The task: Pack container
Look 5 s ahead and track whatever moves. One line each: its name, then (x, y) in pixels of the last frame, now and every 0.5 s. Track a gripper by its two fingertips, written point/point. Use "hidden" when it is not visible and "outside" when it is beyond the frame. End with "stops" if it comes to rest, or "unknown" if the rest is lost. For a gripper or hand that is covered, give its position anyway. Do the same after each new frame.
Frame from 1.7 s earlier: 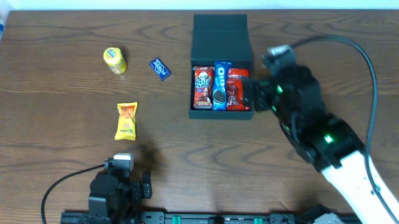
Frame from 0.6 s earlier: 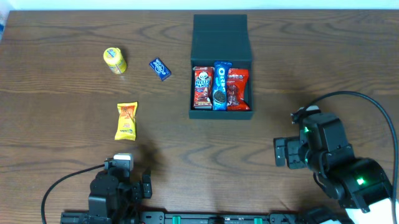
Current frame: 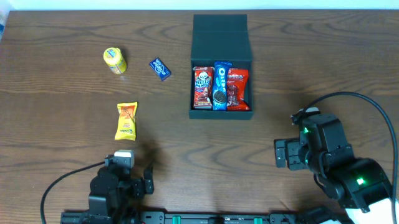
left gripper: (113, 164)/(151, 164) (116, 148)/(156, 149) (118, 133)/(162, 133) (120, 117)/(168, 118) (119, 105)/(165, 103) (116, 74)/(160, 68) (128, 73)/(167, 58) (144, 80)/(175, 56) stops

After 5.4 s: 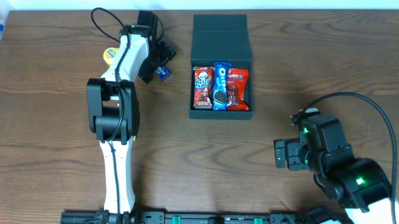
blue Eclipse gum pack: (160, 68) (160, 69) (160, 70) (162, 70) (175, 72) (189, 74) (202, 75) (200, 82) (199, 86) stops
left gripper: (147, 81)/(173, 55) (148, 79)/(171, 57) (152, 77)/(168, 62) (155, 75)/(167, 63) (168, 74)/(181, 67) (181, 73)/(196, 71) (195, 73)/(210, 75) (193, 79)/(208, 80) (193, 82)/(207, 84) stops

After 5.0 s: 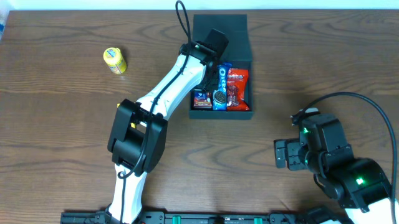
left gripper: (194, 84)/(208, 85) (192, 84)/(210, 86) (191, 83)/(210, 85) (168, 86)/(191, 91) (159, 104)/(183, 107) (141, 128)/(167, 129) (117, 126)/(146, 120) (122, 116)/(152, 116) (115, 116)/(145, 116) stops

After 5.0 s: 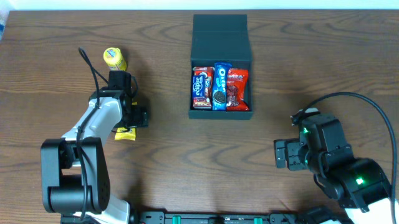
yellow snack packet: (127, 121) (127, 121) (127, 120) (128, 119) (128, 119) (129, 118) (131, 111) (154, 96) (198, 78) (218, 73) (215, 83)
left gripper: (116, 116)/(146, 116) (117, 119)/(142, 119) (118, 119)/(139, 119) (119, 118)/(139, 118) (119, 118)/(139, 118) (120, 117)/(140, 117) (121, 111)/(141, 110) (144, 97)/(164, 97) (187, 81)/(207, 83) (209, 73)/(228, 76) (207, 83)/(226, 85)

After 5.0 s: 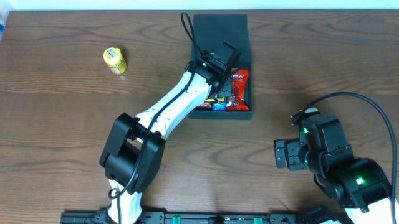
left gripper: (206, 84)/(226, 86) (204, 86)/(227, 87) (195, 81)/(223, 83) (178, 69)/(209, 72) (160, 68)/(192, 72) (140, 85)/(173, 85) (119, 102)/(154, 99) (109, 98)/(142, 90) (110, 85)/(140, 78) (103, 67)/(132, 60) (104, 65)/(133, 58)

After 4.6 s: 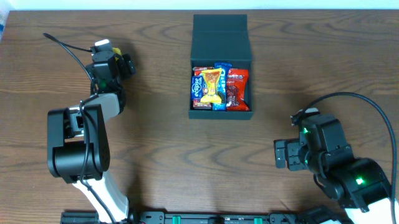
small yellow bottle: (115, 60) (115, 60) (115, 60) hidden (122, 58) (122, 56) stops
left gripper: (102, 64)/(130, 57) (104, 65)/(133, 58) (108, 66)/(137, 60) (113, 67)/(139, 63) (116, 68)/(135, 65) (117, 68)/(134, 64) (117, 67)/(135, 64) (109, 60)/(138, 56) (111, 59)/(140, 55) (114, 58)/(139, 54) (116, 58)/(135, 55)

